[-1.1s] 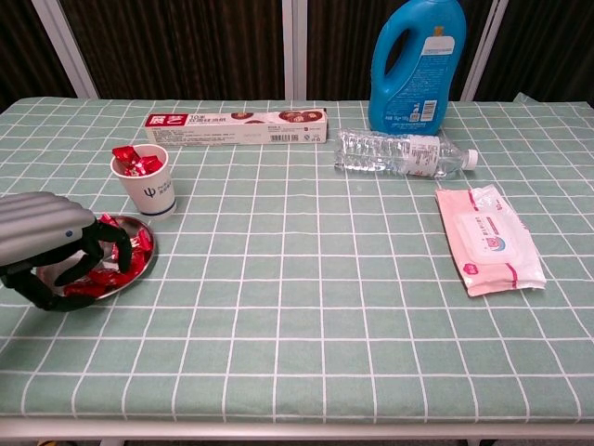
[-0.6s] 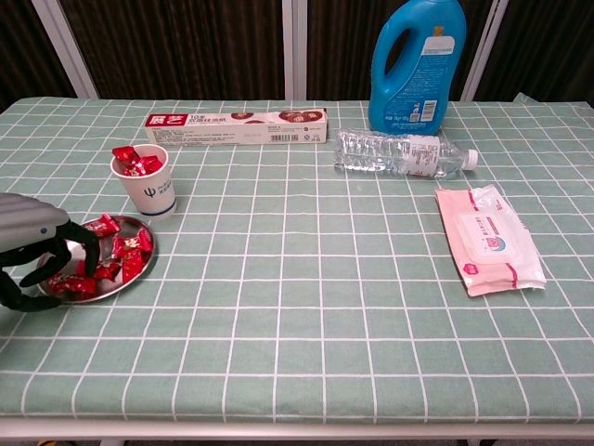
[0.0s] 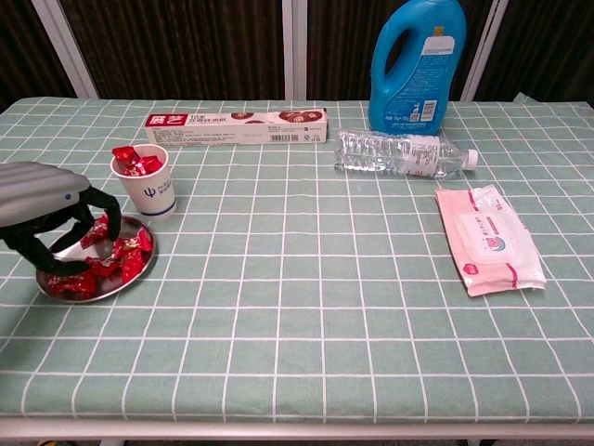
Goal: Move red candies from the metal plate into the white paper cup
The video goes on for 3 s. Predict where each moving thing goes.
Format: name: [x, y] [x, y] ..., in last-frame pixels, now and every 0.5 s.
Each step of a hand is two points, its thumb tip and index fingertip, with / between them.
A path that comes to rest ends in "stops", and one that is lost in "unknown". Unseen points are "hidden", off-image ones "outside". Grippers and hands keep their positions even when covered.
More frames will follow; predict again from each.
red wrapped candy: [102, 267] [100, 269] [102, 269] [93, 187] [135, 149] [150, 155] [152, 156]
left robot hand: [88, 267]/[112, 239] [88, 280]/[110, 254] [97, 275]/[110, 259] [92, 195]/[100, 177] [135, 156]/[142, 141] [143, 162]/[160, 146] [83, 142]/[110, 109]

